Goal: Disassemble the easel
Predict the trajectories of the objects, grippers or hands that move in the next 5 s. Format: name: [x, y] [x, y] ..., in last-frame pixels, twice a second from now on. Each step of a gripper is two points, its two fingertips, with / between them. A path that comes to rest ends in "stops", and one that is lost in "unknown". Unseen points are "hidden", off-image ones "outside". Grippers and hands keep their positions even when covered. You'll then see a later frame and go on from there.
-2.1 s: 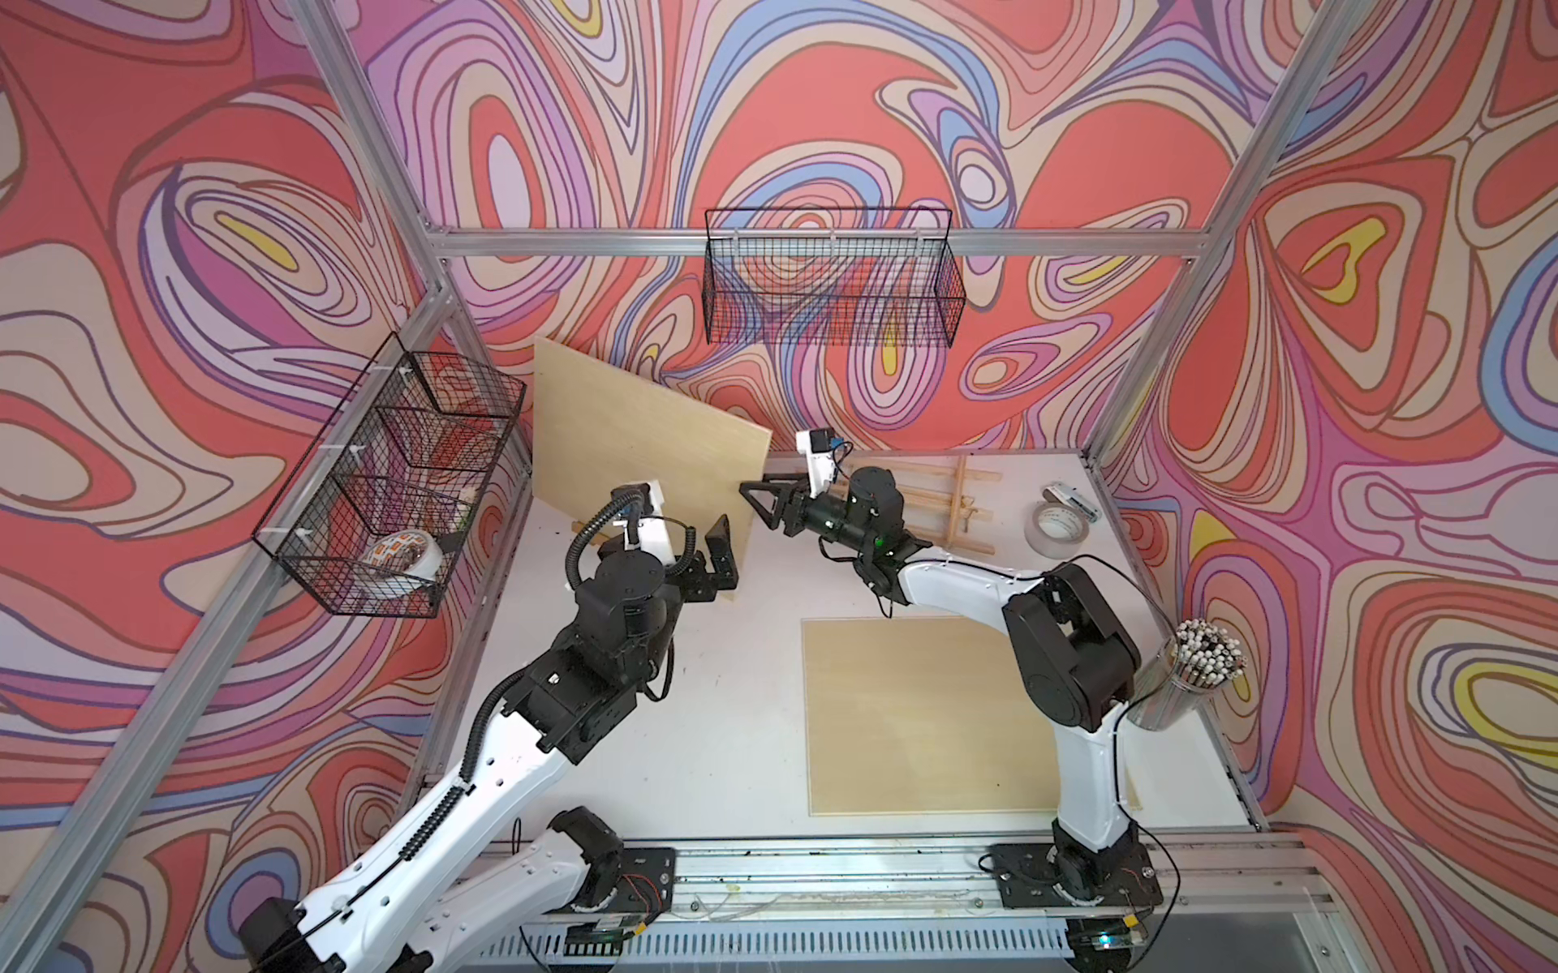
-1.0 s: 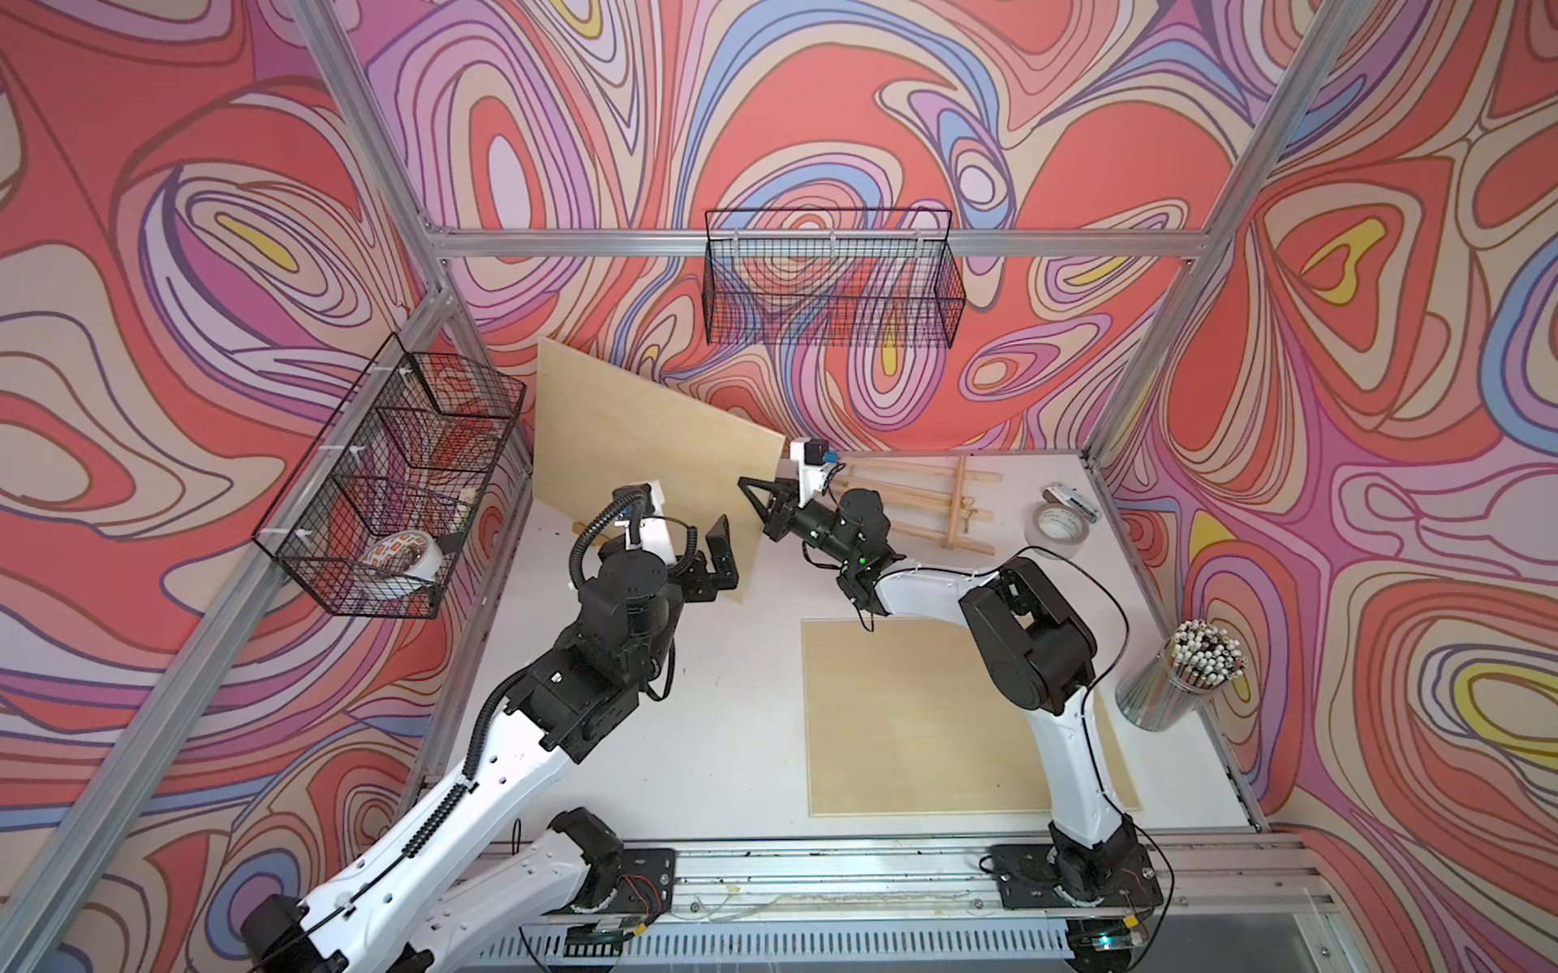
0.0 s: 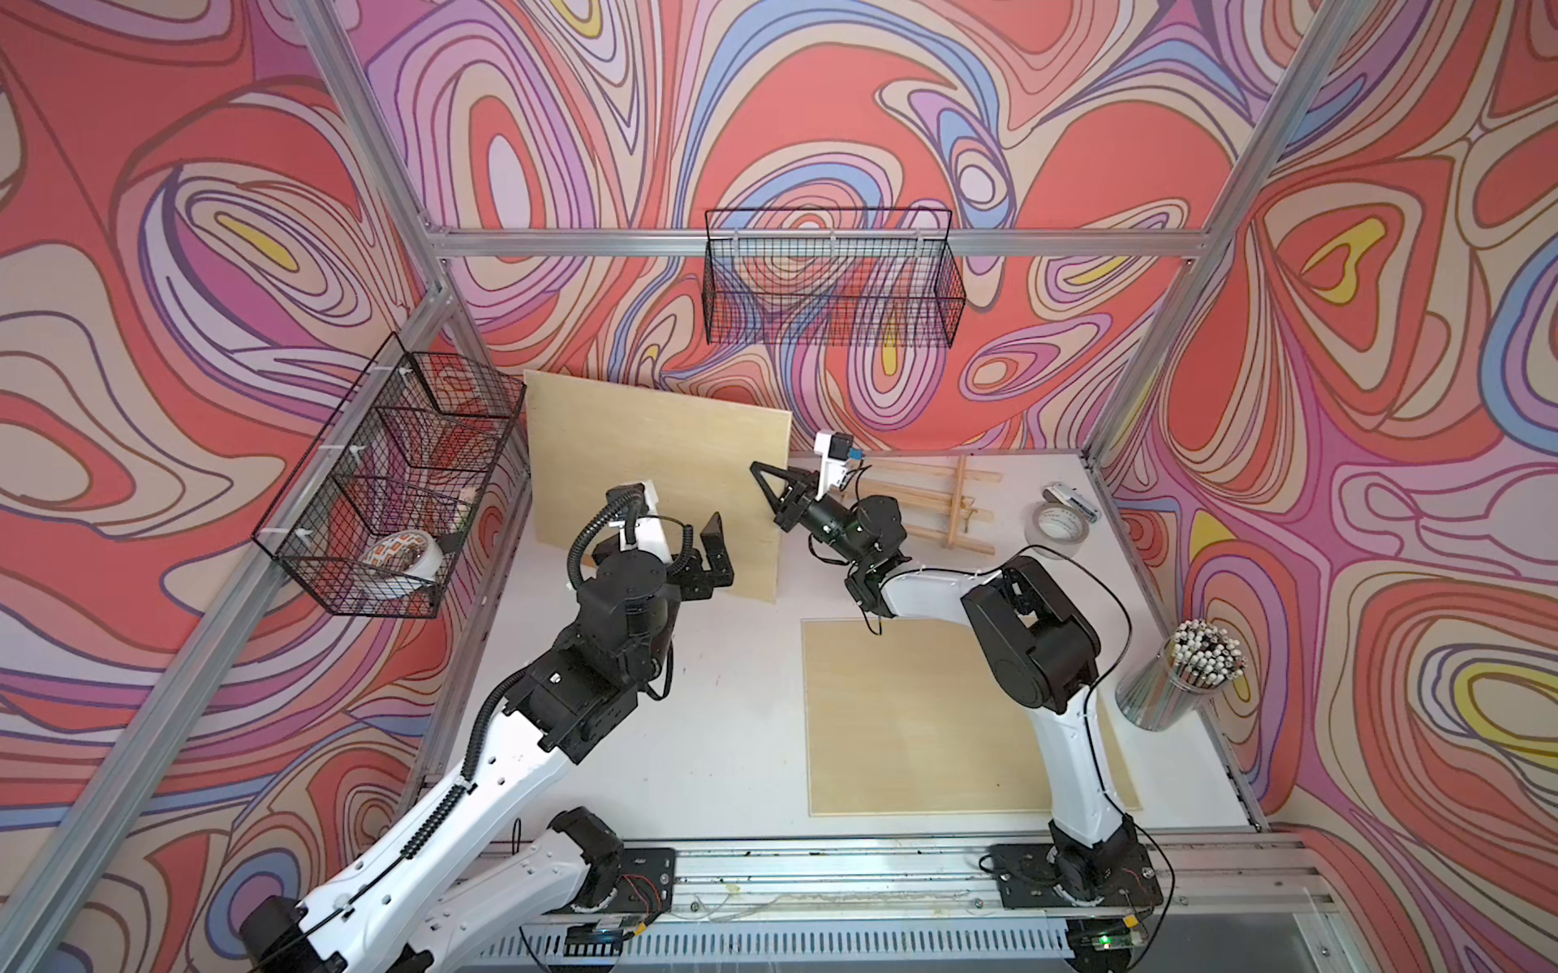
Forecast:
light plywood board: [660, 482] [660, 482] [667, 451] [677, 424] [723, 440] [847, 462] [851, 537] [867, 551] [864, 572] [869, 564] [872, 559]
robot's left gripper: [643, 523]/[717, 516] [645, 523]/[719, 516] [645, 524]/[719, 517] [647, 525]/[720, 519] [665, 502]/[739, 509] [696, 485]/[769, 508] [665, 527]/[730, 522] [667, 611]/[718, 586] [681, 613]/[724, 582] [711, 602]/[731, 579] [722, 587]/[731, 566]
robot's right gripper: [755, 462]/[756, 461] [757, 460]/[759, 459] [764, 439]/[766, 438] [790, 410]/[792, 409] [855, 410]/[857, 408] [974, 423]/[976, 424] [971, 480]/[973, 480] [1005, 476]/[1005, 477] [990, 501]/[990, 503] stops

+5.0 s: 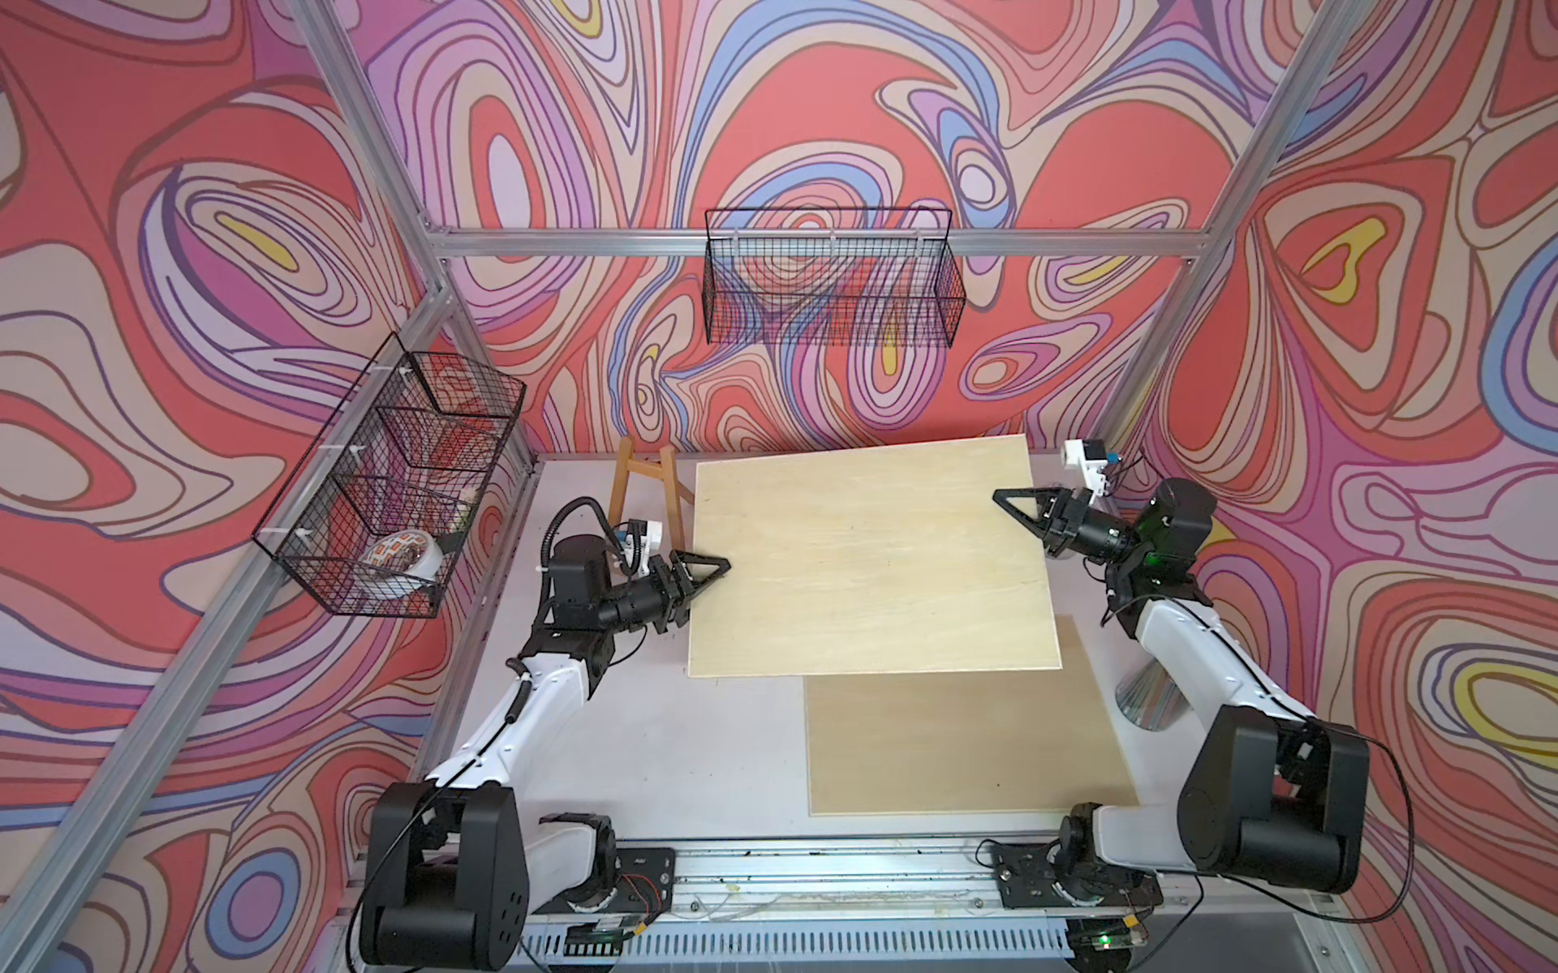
light plywood board: [872, 559] [872, 559] [869, 564] [872, 589] [879, 613] [896, 630] [912, 638] [943, 655] [964, 670] [963, 677] [955, 685]
robot's left gripper: [722, 587]/[731, 566] [739, 576]/[739, 566] [740, 574]/[740, 570] [742, 599]/[742, 596] [767, 624]/[767, 621] [798, 640]/[800, 637] [810, 648]/[811, 646] [844, 662]/[846, 659] [864, 676]/[867, 674] [858, 684]/[860, 681] [841, 701]/[847, 694]
robot's right gripper: [992, 496]/[992, 498] [991, 501]/[990, 505] [989, 512]/[988, 518] [976, 523]/[981, 534] [985, 533]/[995, 548] [963, 553]/[973, 573] [967, 555]/[976, 576] [970, 552]/[980, 572] [934, 558]/[948, 575] stops

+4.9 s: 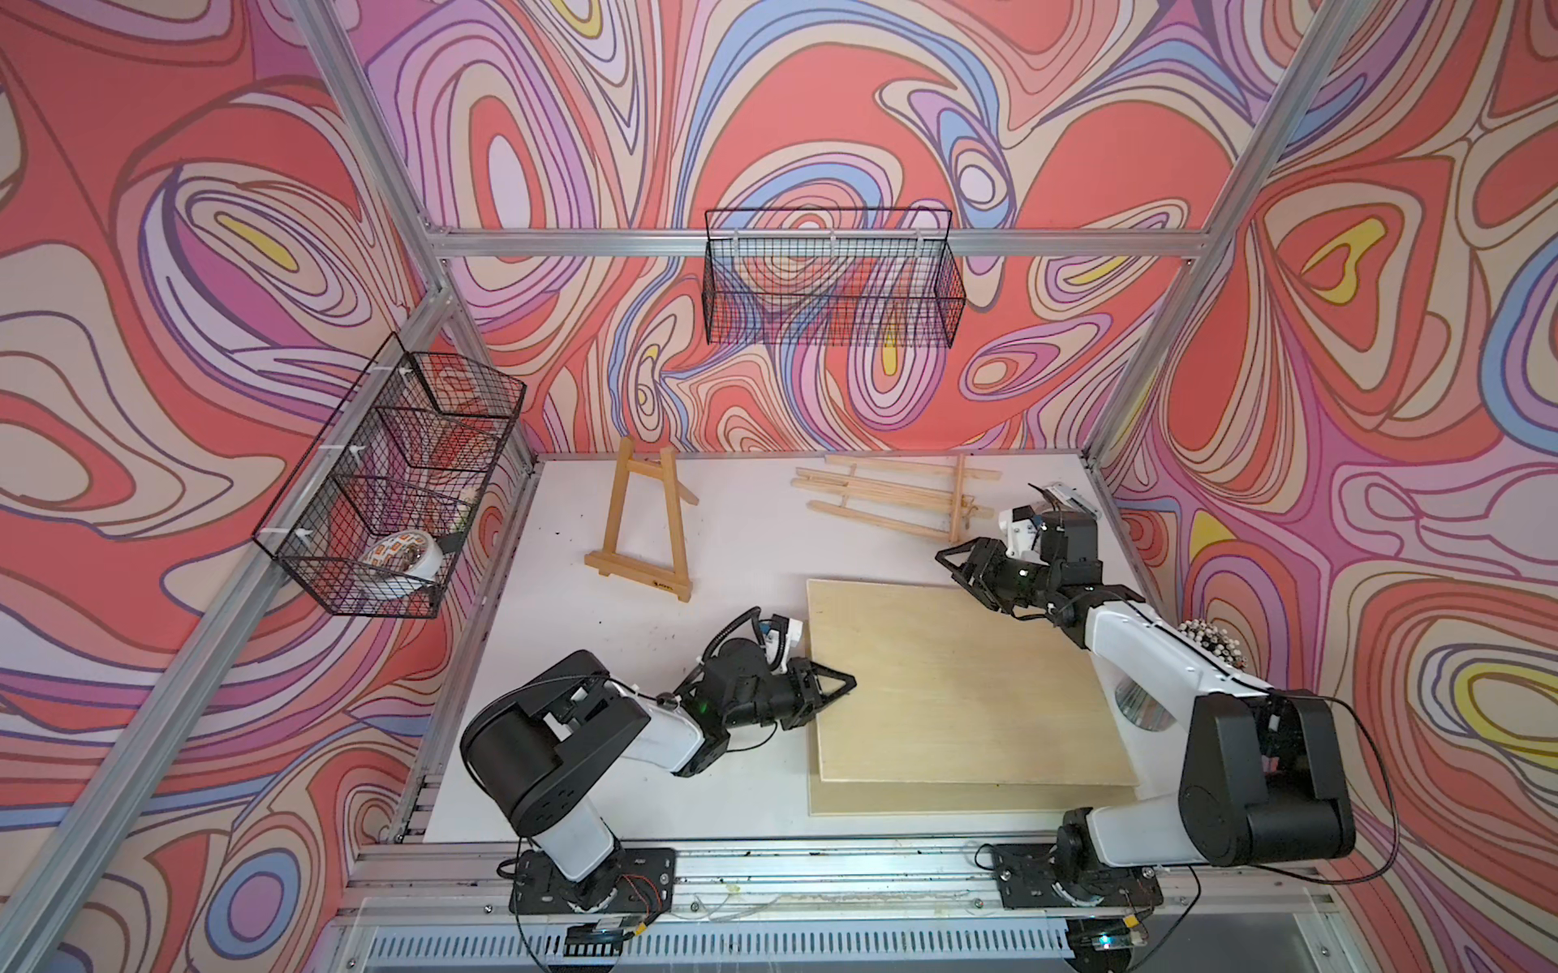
small brown wooden easel: [643, 521] [643, 521] [643, 521] [643, 521] [643, 521] [643, 521] [643, 521] [644, 522] [647, 524] [650, 525] [672, 540]
robot's left gripper: [851, 688]/[855, 683] [830, 718]/[846, 705] [809, 713]/[848, 699] [793, 700]/[843, 695] [769, 541]/[832, 556] [629, 551]/[697, 538] [586, 549]/[653, 524] [576, 553]/[644, 526] [576, 551]/[643, 525] [571, 553]/[639, 525] [562, 552]/[632, 526]
robot's right gripper: [937, 556]/[952, 574] [937, 556]/[952, 574] [937, 556]/[952, 574] [937, 557]/[952, 575] [938, 558]/[952, 575] [821, 518]/[842, 520] [658, 517]/[682, 504] [666, 541]/[688, 530] [662, 545]/[671, 541] [663, 554]/[668, 551] [691, 571]/[696, 566]

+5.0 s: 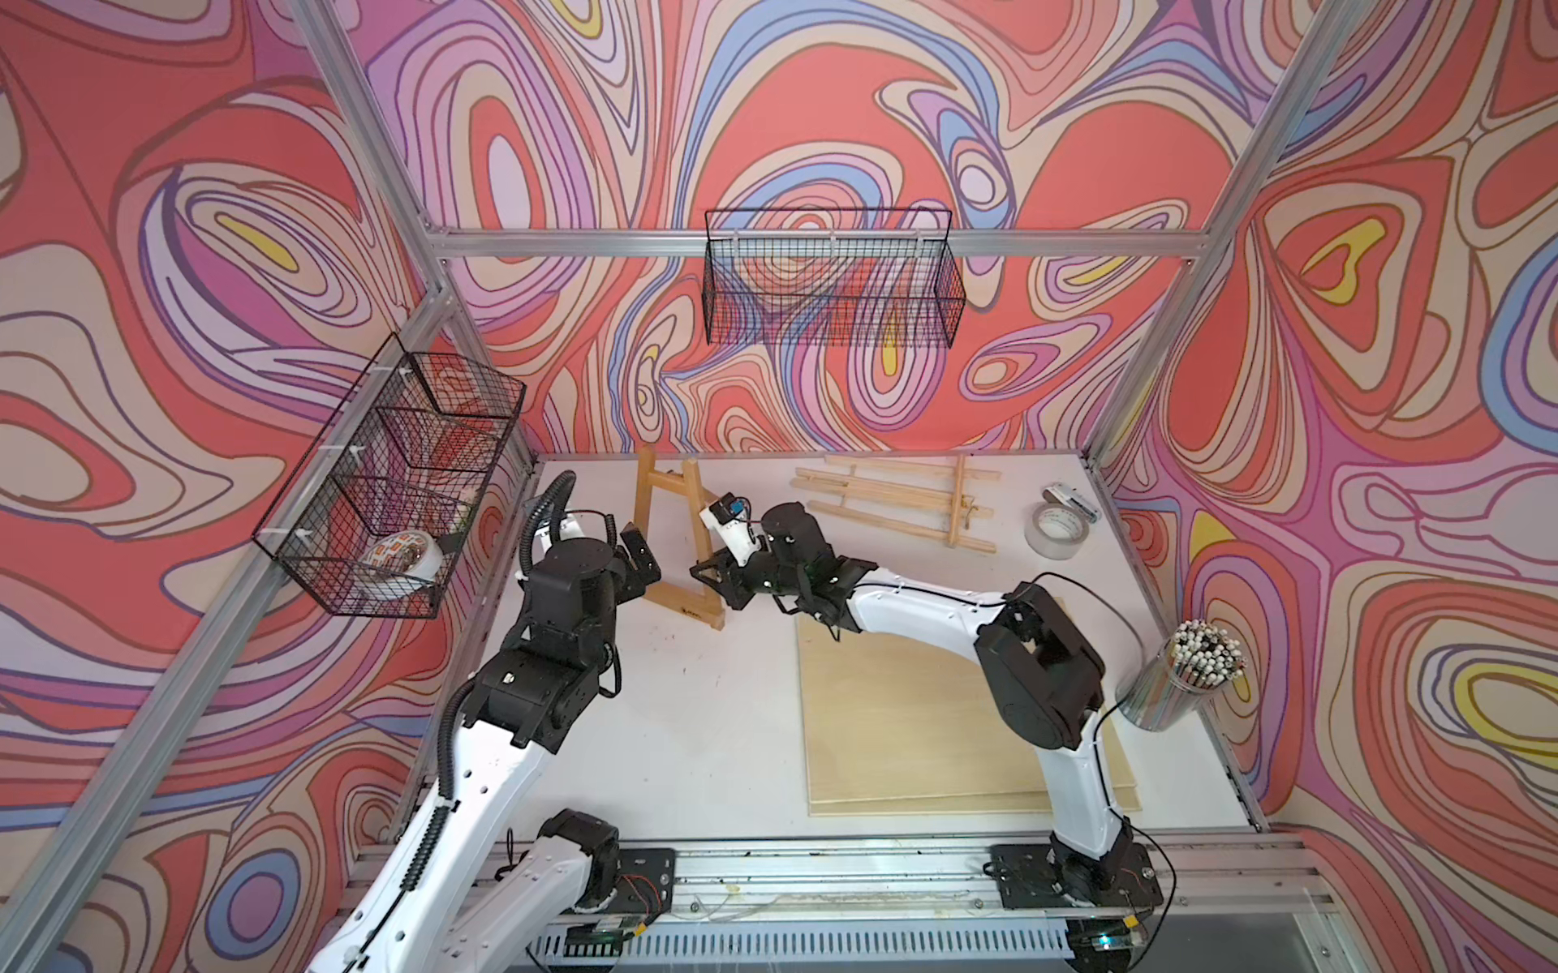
small brown wooden easel: [672, 540] [725, 587] [743, 603] [762, 625] [764, 635] [770, 623] [776, 611] [779, 584] [764, 538] [686, 557] [659, 548]
robot's left gripper: [562, 552]/[632, 526] [559, 552]/[627, 526] [579, 549]/[647, 527] [665, 545]/[720, 536] [762, 553]/[776, 550] [812, 572]/[814, 572] [804, 570]/[805, 570] [667, 536]/[674, 535] [604, 543]/[617, 539] stops
robot's right gripper: [691, 571]/[696, 565] [750, 614]/[754, 607] [771, 632]/[774, 622] [794, 651]/[795, 641] [796, 657]/[796, 647] [809, 641]/[808, 631] [809, 632]/[809, 622] [811, 617]/[812, 608] [787, 569]/[790, 564] [695, 580]/[700, 580] [651, 572]/[655, 576]

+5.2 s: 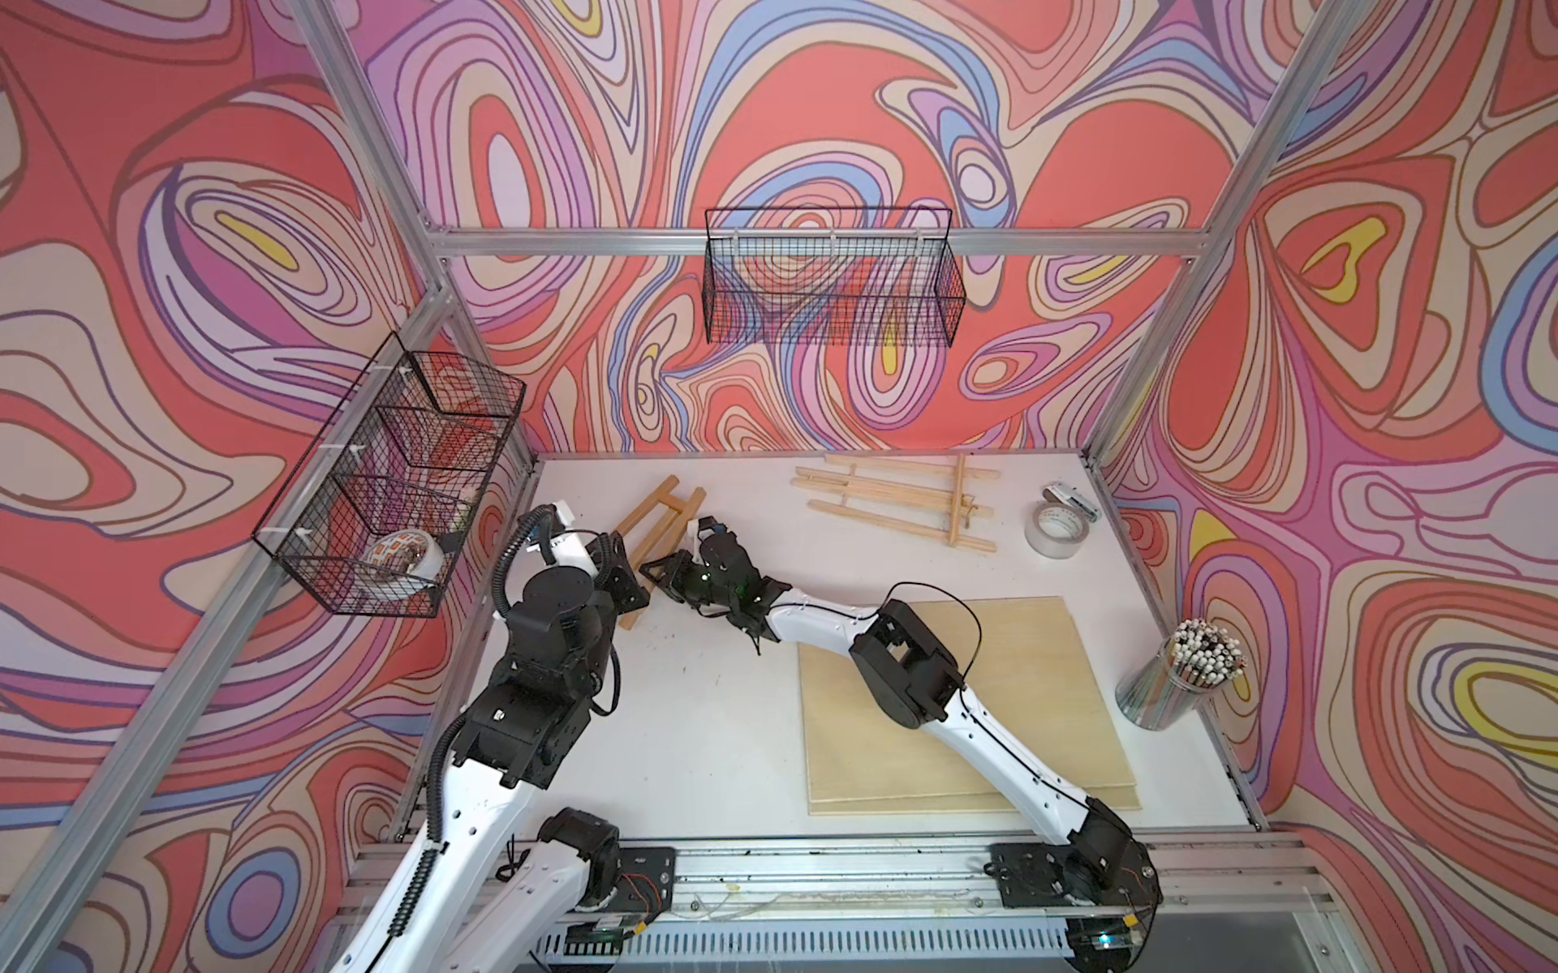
robot's left gripper: [602, 540]/[619, 535] [603, 541]/[622, 535] [591, 544]/[632, 531] [561, 550]/[633, 527] [583, 556]/[658, 550] [609, 534]/[681, 536] [567, 542]/[629, 527] [577, 609]/[636, 594] [592, 592]/[651, 588] [608, 596]/[666, 598] [600, 580]/[658, 580]
robot's right gripper: [643, 568]/[647, 571] [650, 561]/[660, 569] [657, 562]/[680, 575] [718, 531]/[763, 547] [930, 527]/[993, 538] [996, 511]/[1065, 522] [983, 525]/[1043, 526] [985, 546]/[1043, 548] [988, 557]/[1044, 561] [982, 581]/[1038, 582] [980, 550]/[1035, 551]

